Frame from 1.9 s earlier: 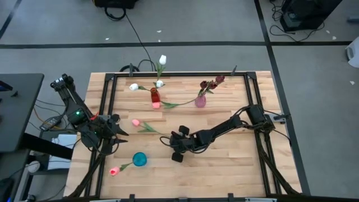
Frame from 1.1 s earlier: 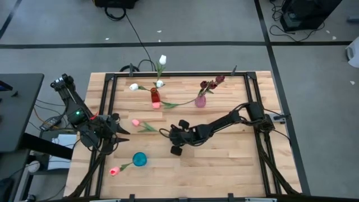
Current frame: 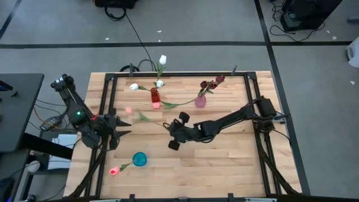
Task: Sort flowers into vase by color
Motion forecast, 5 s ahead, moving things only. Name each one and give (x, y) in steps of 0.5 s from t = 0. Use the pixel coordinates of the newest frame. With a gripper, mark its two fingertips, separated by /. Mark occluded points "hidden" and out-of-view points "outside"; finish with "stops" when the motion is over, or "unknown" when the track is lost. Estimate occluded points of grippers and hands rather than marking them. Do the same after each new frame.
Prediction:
pink tulip: (144, 118) (125, 112) (125, 111) (119, 113) (116, 116) (119, 126) (123, 136) (129, 139) (135, 142) (138, 142) (139, 141)
robot's left gripper: (131, 126)/(132, 131) (132, 118)/(133, 124) (136, 112)/(136, 119) (141, 115)/(141, 116) (130, 126)/(130, 126) (131, 145)/(131, 145) (131, 147)/(130, 147) (135, 147)/(135, 148) (132, 146)/(130, 151) (130, 127)/(129, 131) (132, 129)/(131, 134)
robot's right gripper: (168, 128)/(168, 128) (153, 123)/(153, 123) (151, 121)/(151, 121) (151, 122)/(152, 120) (155, 138)/(156, 130) (157, 152)/(157, 144) (157, 151)/(157, 143) (159, 151)/(159, 144) (159, 151)/(160, 144) (168, 136)/(170, 129) (178, 118)/(181, 113)

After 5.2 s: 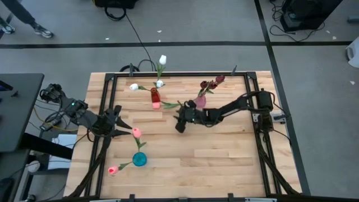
pink tulip: (171, 104) (171, 104) (171, 104) (171, 104) (171, 104) (170, 105) (170, 106) (169, 110) (161, 123) (150, 118) (145, 115)
purple glass vase: (200, 101) (202, 100) (206, 100) (209, 100) (209, 100) hidden hidden hidden (210, 100) stops
dark red tulips: (211, 86) (212, 85) (219, 84) (223, 83) (223, 83) stops
robot's left gripper: (132, 129)/(131, 133) (132, 129)/(131, 133) (132, 129)/(131, 133) (132, 129)/(131, 133) (132, 129)/(131, 133) (132, 129)/(131, 133) (132, 129)/(131, 133) (129, 134)/(127, 138) (129, 133)/(127, 137) (131, 130)/(129, 134) (135, 106)/(136, 111)
robot's right gripper: (174, 117)/(176, 112) (176, 109)/(178, 105) (182, 110)/(185, 105) (175, 116)/(177, 112) (168, 107)/(170, 102) (174, 107)/(176, 102) (174, 107)/(176, 103) (172, 116)/(172, 116) (165, 125)/(165, 125) (154, 122)/(154, 121) (150, 114)/(150, 114)

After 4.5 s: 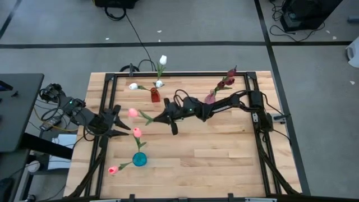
pink tulip: (150, 118) (145, 115) (141, 111) (132, 112) (121, 118) (117, 127) (123, 135) (126, 144) (125, 144) (124, 142) (122, 140)
robot's left gripper: (131, 130)/(129, 134) (135, 106)/(136, 111) (140, 107)/(141, 112) (140, 110)/(140, 111) (120, 116)/(120, 117) (118, 126)/(118, 126) (126, 133)/(125, 134) (130, 143)/(129, 145) (126, 141)/(122, 149) (119, 131)/(116, 137) (115, 125)/(113, 131)
robot's right gripper: (154, 122)/(154, 121) (150, 114)/(150, 114) (145, 111)/(145, 111) (145, 116)/(145, 112) (156, 128)/(155, 122) (164, 148)/(164, 142) (166, 149)/(165, 143) (166, 149)/(165, 143) (173, 144)/(173, 138) (186, 133)/(186, 127) (201, 120)/(201, 114)

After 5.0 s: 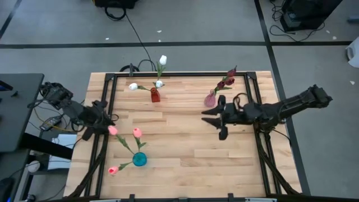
pink tulip: (139, 141) (139, 141) (139, 141) (139, 141) (139, 141) (139, 141) (145, 145) (156, 152) (169, 181) (163, 187) (161, 190)
pink tulip: (122, 140) (120, 141) (119, 142) (117, 143) (117, 143) (118, 144) (122, 145) (130, 147) (163, 155) stops
pink tulip: (120, 167) (120, 167) (120, 167) (120, 167) (120, 167) (120, 167) (124, 168) (130, 169) (157, 186) stops
blue glass vase: (140, 159) (140, 159) (140, 159) (140, 159) (140, 159) (140, 159) (144, 161) (150, 165) (162, 172) stops
robot's left gripper: (115, 125)/(113, 131) (112, 127)/(109, 133) (112, 122)/(109, 127) (110, 138)/(105, 143) (116, 131)/(112, 136) (125, 123)/(123, 129) (127, 125)/(124, 131) (134, 126)/(133, 132) (137, 128)/(135, 135) stops
robot's right gripper: (201, 120)/(201, 114) (218, 102)/(219, 97) (226, 99)/(227, 94) (231, 96)/(232, 92) (232, 95)/(232, 91) (229, 98)/(230, 94) stops

